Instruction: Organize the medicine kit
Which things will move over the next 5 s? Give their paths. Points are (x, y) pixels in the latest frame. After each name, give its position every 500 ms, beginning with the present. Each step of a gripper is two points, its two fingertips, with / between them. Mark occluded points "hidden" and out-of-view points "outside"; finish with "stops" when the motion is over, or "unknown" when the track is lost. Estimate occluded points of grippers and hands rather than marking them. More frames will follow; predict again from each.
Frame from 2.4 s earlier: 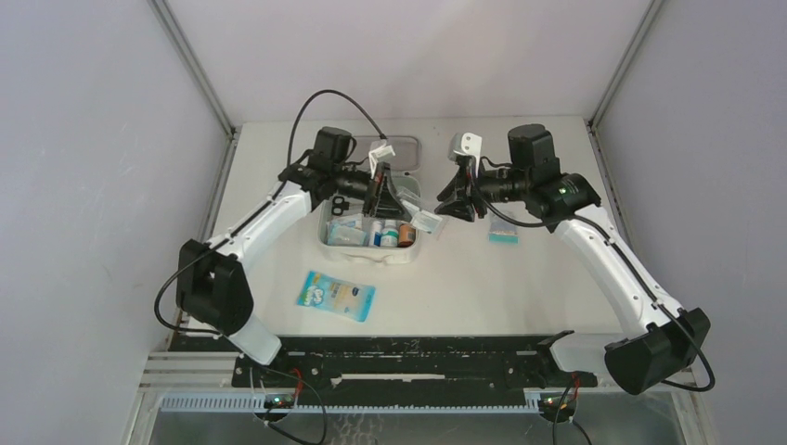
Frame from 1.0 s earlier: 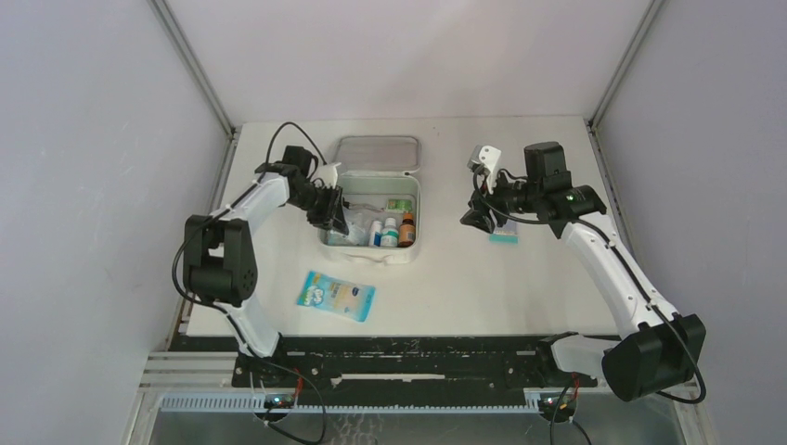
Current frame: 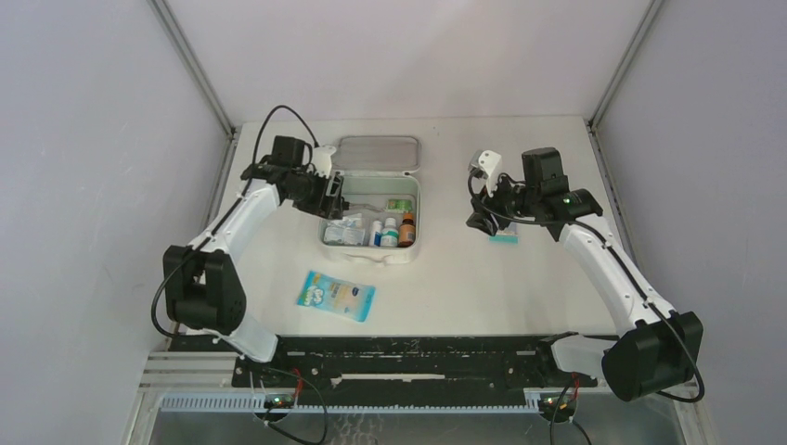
clear bag with teal strip: (503, 226) (503, 226) (503, 226) (503, 226) (503, 226) (503, 225) (495, 215) (482, 202) (435, 211) (418, 220) (418, 222)
robot's left gripper: (322, 209)/(342, 216) (340, 219)/(359, 228) (338, 226)/(357, 235) (340, 226)/(360, 236) (324, 196)/(352, 212) (316, 186)/(345, 204) (311, 183)/(341, 199) (326, 185)/(352, 201) (375, 182)/(389, 196) (407, 205)/(415, 211) (410, 217)/(413, 217)
robot's right gripper: (467, 222)/(476, 208) (480, 214)/(491, 201) (486, 216)/(503, 201) (501, 220)/(524, 208) (511, 218)/(527, 213) (507, 227)/(518, 225) (509, 225)/(509, 225) (493, 206)/(493, 206) (440, 206)/(440, 206) (425, 215)/(425, 215) (426, 216)/(426, 216)

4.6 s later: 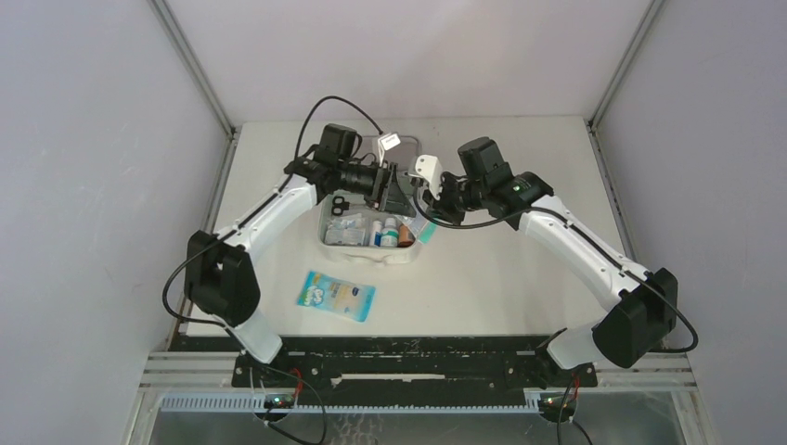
clear bag with teal strip: (417, 221) (418, 222) (405, 209) (373, 188) (378, 195) (381, 199) stops
robot's left gripper: (408, 209)/(416, 213) (410, 217)/(412, 218) (391, 202)/(393, 202) (360, 185)/(363, 185) (366, 195)/(368, 194) (373, 198)/(375, 197) (375, 203)/(380, 200) (367, 210)/(379, 204) (355, 198)/(374, 195) (320, 176)/(346, 187) (321, 231)/(331, 262)
robot's right gripper: (425, 215)/(425, 215) (426, 217)/(426, 216) (435, 215)/(439, 202) (452, 214)/(458, 202) (458, 213)/(464, 202) (458, 213)/(464, 201) (458, 213)/(464, 201) (458, 213)/(464, 202) (453, 218)/(462, 203) (441, 222)/(455, 203) (439, 226)/(452, 205)

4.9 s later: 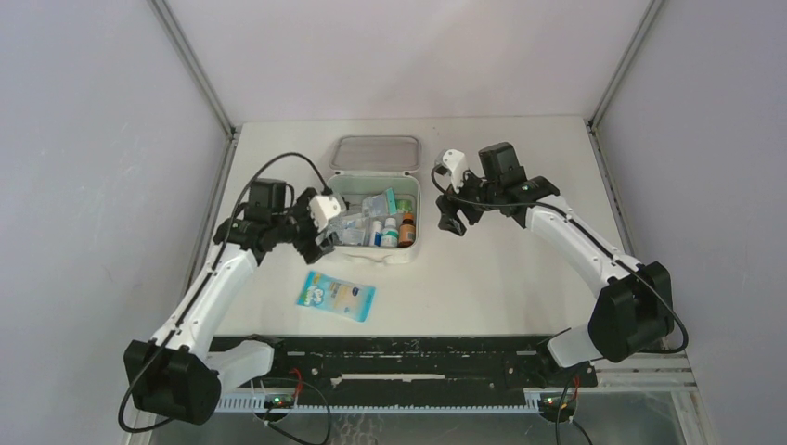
blue cotton swab packet: (336, 295) (336, 295) (336, 297) (339, 299) (344, 298) (372, 258) (392, 230) (400, 218) (411, 209) (435, 202) (457, 201)
robot's left gripper: (320, 219)/(334, 247) (328, 269)/(323, 303) (328, 273)/(321, 305) (329, 284)/(324, 304) (334, 288)/(332, 299) (360, 259)/(361, 268) (380, 223)/(384, 233) (382, 218)/(387, 229) (375, 201)/(389, 231) (322, 168)/(351, 186) (313, 182)/(337, 180)
robot's right gripper: (439, 226)/(452, 205) (442, 232)/(454, 211) (442, 232)/(454, 211) (443, 232)/(455, 212) (443, 232)/(454, 213) (430, 235)/(439, 218) (414, 227)/(420, 210) (409, 223)/(413, 218) (420, 210)/(420, 210) (457, 203)/(457, 203) (476, 204)/(476, 204)

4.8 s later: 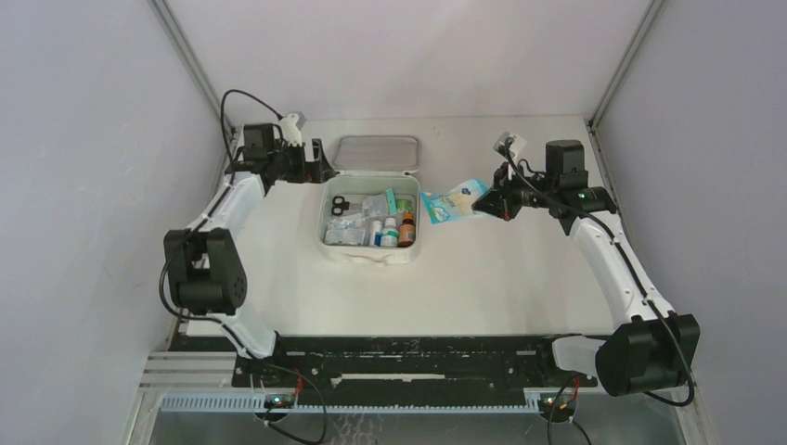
white medicine case with lid: (373, 203) (373, 203) (383, 208) (394, 214) (395, 214) (395, 214) (396, 211) (395, 196) (396, 191) (397, 196) (399, 204)
small white sachet: (347, 230) (347, 230) (365, 241) (384, 252) stops
clear bag with teal strip: (380, 204) (380, 204) (391, 210) (403, 216) stops
robot's left gripper: (308, 172)/(335, 173) (324, 195)/(345, 191) (341, 225)/(357, 227) (338, 213)/(355, 215) (336, 208)/(354, 197) (335, 191)/(350, 175) (343, 180)/(352, 163) (342, 152)/(349, 141) (348, 141)/(358, 138) (360, 139)/(369, 142) (368, 145)/(373, 149)

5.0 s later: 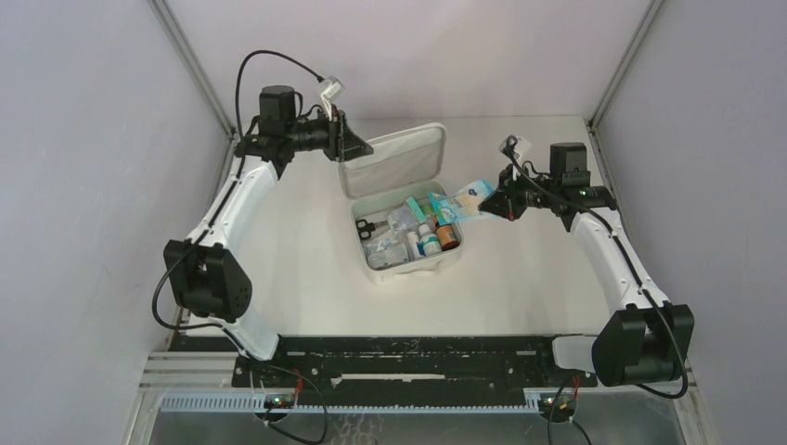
white medicine case with lid: (400, 205) (401, 214) (402, 220) stops
blue cotton swab packet: (464, 202) (448, 195) (431, 180) (426, 179) (422, 188) (419, 185) (415, 182) (414, 179) (415, 177) (416, 175) (409, 180)
robot's left gripper: (369, 146)/(373, 149) (378, 167)/(380, 168) (378, 177)/(380, 179) stops
robot's right gripper: (480, 206)/(480, 206) (474, 200)/(474, 200) (450, 187)/(450, 187) (445, 173)/(445, 172) (437, 177)/(437, 176) (437, 168)/(437, 168) (430, 171)/(430, 171) (432, 164)/(432, 164) (434, 164)/(434, 164) (438, 164)/(438, 163) (431, 168)/(431, 168)

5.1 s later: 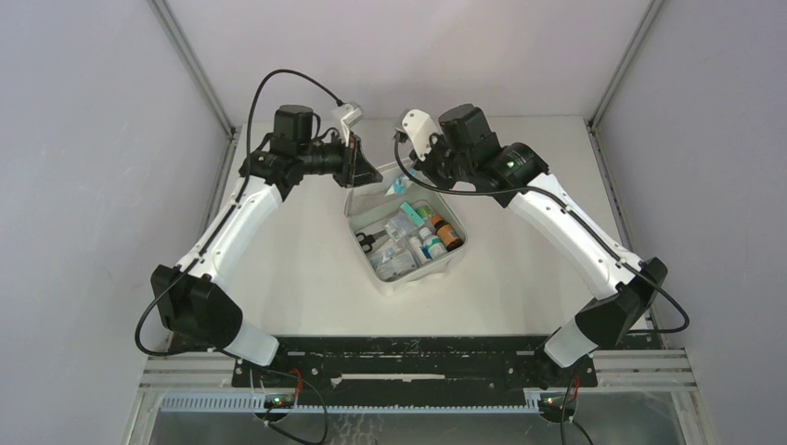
white medicine case with lid: (403, 222) (404, 222) (405, 222) (407, 222) (408, 223) (409, 224) (409, 225) (409, 225) (409, 225) (414, 234) (416, 237)
robot's left gripper: (381, 176)/(383, 177) (381, 176)/(383, 177) (382, 176)/(383, 177) (383, 174)/(385, 175) (385, 177)/(386, 178) (386, 178)/(388, 179) (387, 179)/(388, 180) (386, 177)/(388, 179) (387, 178)/(388, 180) (385, 203)/(390, 223) (365, 211)/(379, 240)
robot's right gripper: (424, 173)/(424, 173) (420, 175)/(420, 174) (430, 165)/(431, 164) (422, 176)/(422, 176) (410, 188)/(411, 185) (418, 185)/(418, 184) (417, 186)/(417, 185) (415, 195)/(413, 182) (429, 186)/(431, 166) (473, 198)/(483, 175) (473, 249)/(487, 225)

